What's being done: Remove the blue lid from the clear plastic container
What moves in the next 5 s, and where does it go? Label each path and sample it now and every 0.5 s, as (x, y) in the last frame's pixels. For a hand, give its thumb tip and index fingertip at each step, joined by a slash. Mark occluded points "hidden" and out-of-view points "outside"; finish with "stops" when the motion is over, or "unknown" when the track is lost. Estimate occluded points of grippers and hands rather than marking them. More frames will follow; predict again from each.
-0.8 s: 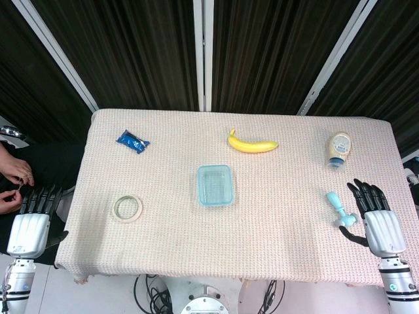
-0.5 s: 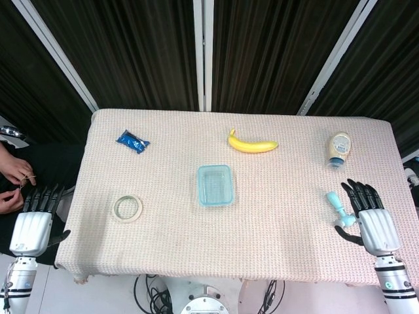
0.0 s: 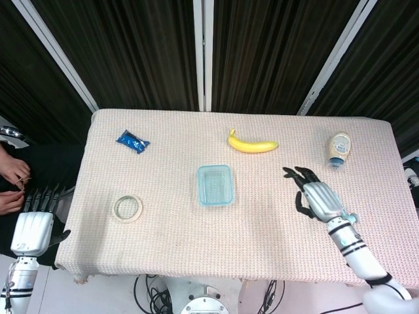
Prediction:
blue lid: (215, 185) (215, 185) (202, 188) (196, 196) (196, 196) (196, 196) (196, 196) (208, 198) (219, 199) (223, 201) (222, 201)
clear plastic container: (215, 186) (215, 186) (203, 189) (197, 197) (197, 197) (197, 197) (197, 197) (208, 198) (219, 200) (223, 202) (222, 202)
left robot hand: (70, 230)/(65, 186) (70, 230)/(65, 186) (69, 231)/(64, 187) (86, 223)/(89, 179) (149, 217)/(170, 179) (177, 217)/(198, 180) (182, 211)/(200, 174) (194, 213)/(210, 177) (204, 214)/(218, 179) (208, 217)/(223, 181) (208, 217)/(223, 181)
right robot hand: (299, 192)/(283, 175) (252, 173)/(238, 167) (219, 176)/(209, 169) (216, 181)/(204, 174) (264, 185)/(261, 156) (279, 197)/(277, 167) (282, 199)/(280, 169) (267, 214)/(259, 192) (251, 227)/(239, 210) (237, 227)/(224, 210) (235, 224)/(221, 208)
human hand on the right: (21, 188)/(25, 184) (22, 186)/(27, 183) (20, 186)/(26, 188) (17, 185)/(22, 186) (19, 183)/(27, 183) (17, 186)/(22, 190) (14, 191)/(29, 191) (17, 191)/(28, 193) (19, 190)/(27, 195) stops
human hand on the left: (19, 192)/(24, 192) (16, 192)/(20, 192) (14, 192)/(14, 188) (11, 195)/(14, 190) (5, 188)/(5, 183) (2, 186)/(2, 179) (2, 183)/(3, 177) (3, 188)/(6, 185) (3, 193)/(9, 190) (5, 192)/(13, 188) (5, 197)/(12, 191)

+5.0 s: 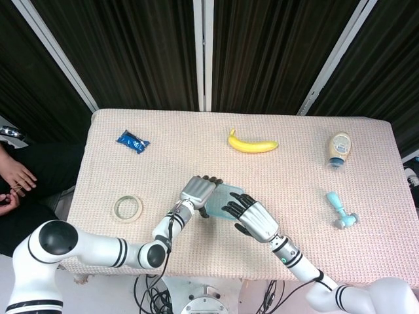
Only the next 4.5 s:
blue lid: (222, 201) (221, 202) (221, 202) (222, 201) (224, 201) (221, 201) (218, 198) (226, 181) (245, 166) (262, 169)
left robot hand: (208, 217)/(223, 181) (208, 217)/(222, 182) (208, 217)/(222, 183) (209, 218)/(224, 183) (209, 218)/(225, 183) (203, 220)/(221, 184) (194, 218)/(214, 180) (174, 206)/(190, 166) (139, 198)/(145, 155) (103, 201)/(99, 156)
right robot hand: (235, 224)/(221, 208) (233, 223)/(221, 206) (233, 221)/(222, 205) (234, 219)/(225, 205) (234, 216)/(227, 203) (234, 211)/(229, 203) (233, 206)/(230, 201) (240, 190)/(238, 185) (259, 174)/(256, 163) (276, 173)/(270, 150)
human hand on the right: (16, 188)/(24, 196) (14, 194)/(23, 193) (12, 194)/(22, 194) (13, 188)/(22, 196) (10, 188)/(16, 190) (13, 178)/(19, 179) (13, 163)/(23, 165) (7, 148)/(23, 150) (7, 148)/(22, 145) (11, 150)/(24, 145)
human hand on the left: (5, 197)/(12, 191) (6, 199)/(12, 196) (6, 197)/(12, 195) (6, 191)/(11, 189) (11, 200)/(14, 198) (5, 197)/(9, 196) (1, 188)/(4, 188) (0, 175)/(3, 177) (0, 169)/(3, 171) (0, 166)/(3, 169)

